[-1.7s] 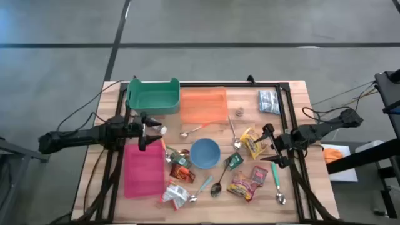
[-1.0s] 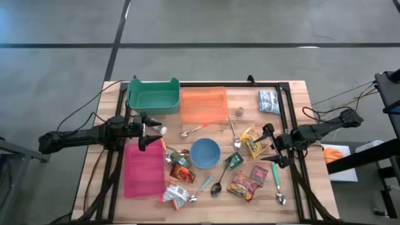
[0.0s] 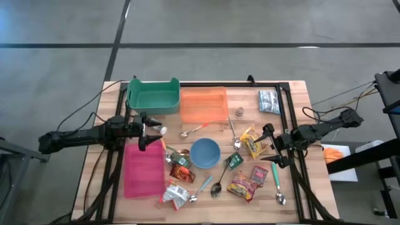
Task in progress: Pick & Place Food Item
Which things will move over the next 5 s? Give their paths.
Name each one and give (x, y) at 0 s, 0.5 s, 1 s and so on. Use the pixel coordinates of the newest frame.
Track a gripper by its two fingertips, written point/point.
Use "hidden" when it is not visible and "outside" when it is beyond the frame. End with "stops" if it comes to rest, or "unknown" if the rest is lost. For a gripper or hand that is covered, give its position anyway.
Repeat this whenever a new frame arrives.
robot's right gripper: (260, 159)/(253, 143) (260, 159)/(253, 143) (260, 159)/(253, 143) (260, 160)/(253, 143) (260, 160)/(253, 143) (263, 157)/(255, 141) (255, 135)/(254, 123) (254, 122)/(262, 110) (253, 116)/(264, 106) (259, 112)/(269, 104) (261, 113)/(270, 105)

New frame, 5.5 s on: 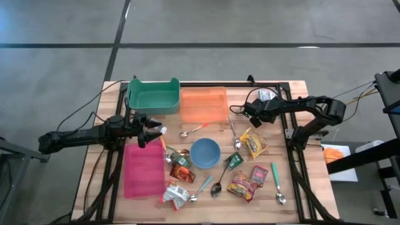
silver-blue snack bag: (269, 102) (270, 101) (269, 102) (261, 105) (253, 113) (248, 119) (240, 127) (234, 136) stops
robot's right gripper: (265, 111)/(268, 108) (266, 110)/(267, 109) (266, 112)/(266, 112) (261, 112)/(261, 111) (256, 120)/(256, 120) (253, 121)/(253, 121) (247, 121)/(247, 121) (243, 129)/(243, 129) (241, 142)/(241, 142) (238, 149)/(238, 149) (227, 156)/(227, 152)

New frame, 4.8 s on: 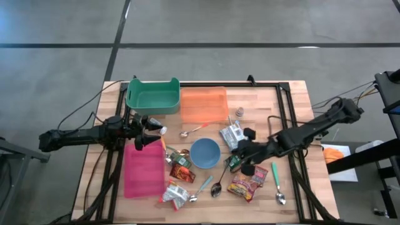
silver-blue snack bag: (234, 136) (234, 136) (234, 136) (234, 136) (233, 136) (232, 136) (229, 137) (218, 137) (204, 139) (194, 144) (193, 146)
robot's left gripper: (163, 128)/(161, 138) (163, 128)/(161, 138) (163, 129)/(161, 138) (163, 129)/(161, 138) (163, 129)/(161, 138) (163, 129)/(161, 138) (163, 129)/(161, 138) (163, 128)/(161, 138) (162, 127)/(158, 141) (167, 129)/(165, 144) (183, 134)/(181, 150)
robot's right gripper: (231, 154)/(231, 153) (231, 153)/(232, 144) (237, 150)/(238, 141) (237, 144)/(237, 136) (236, 142)/(237, 136) (236, 139)/(236, 139) (231, 140)/(232, 140) (228, 138)/(228, 138) (212, 144)/(212, 143) (206, 144)/(206, 144) (205, 145)/(205, 144)

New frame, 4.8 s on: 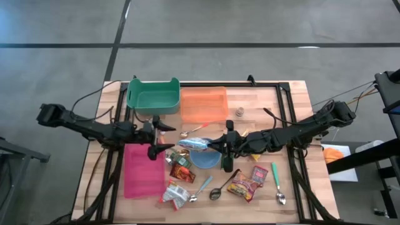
silver-blue snack bag: (194, 144) (193, 149) (193, 150) (193, 153) (193, 154) (189, 153) (179, 147) (168, 141) (154, 139) (145, 147) (140, 149)
robot's left gripper: (176, 131)/(175, 146) (188, 140)/(185, 157) (188, 148)/(185, 159) (187, 154)/(186, 155) (186, 155)/(186, 155) (182, 152)/(182, 152) (172, 144)/(172, 144) (158, 140)/(158, 140) (149, 142)/(149, 142) (141, 147)/(141, 147) (136, 149)/(136, 149)
robot's right gripper: (206, 144)/(206, 144) (205, 146)/(205, 146) (205, 146)/(205, 146) (205, 150)/(205, 150) (204, 155)/(204, 149) (202, 160)/(201, 147) (203, 150)/(206, 138) stops

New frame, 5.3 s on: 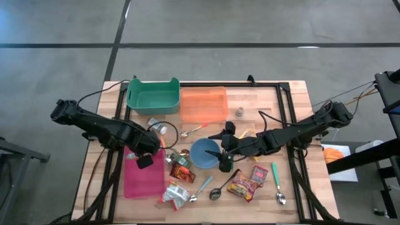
silver-blue snack bag: (143, 151) (150, 148) (148, 147) (147, 147) stops
robot's left gripper: (145, 150)/(145, 150) (148, 146)/(148, 146) (147, 146)/(147, 146) (144, 147)/(144, 147) (141, 149)/(141, 149) (140, 151)/(140, 151) (136, 147)/(140, 152) (135, 146)/(140, 152) (132, 146)/(137, 152) (132, 142)/(138, 148) (142, 135)/(148, 141)

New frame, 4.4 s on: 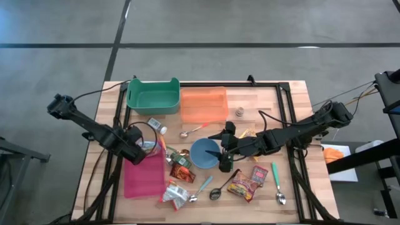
robot's left gripper: (132, 142)/(138, 148) (139, 136)/(145, 142) (148, 135)/(152, 141) stops
robot's right gripper: (205, 151)/(208, 138) (209, 152)/(212, 141) (227, 144)/(235, 138) (229, 127)/(238, 122) (236, 109)/(245, 108) (234, 114)/(243, 112) (235, 113)/(241, 111) (237, 113)/(240, 112) (233, 112)/(242, 107) (231, 109)/(239, 106) (233, 110)/(238, 108)

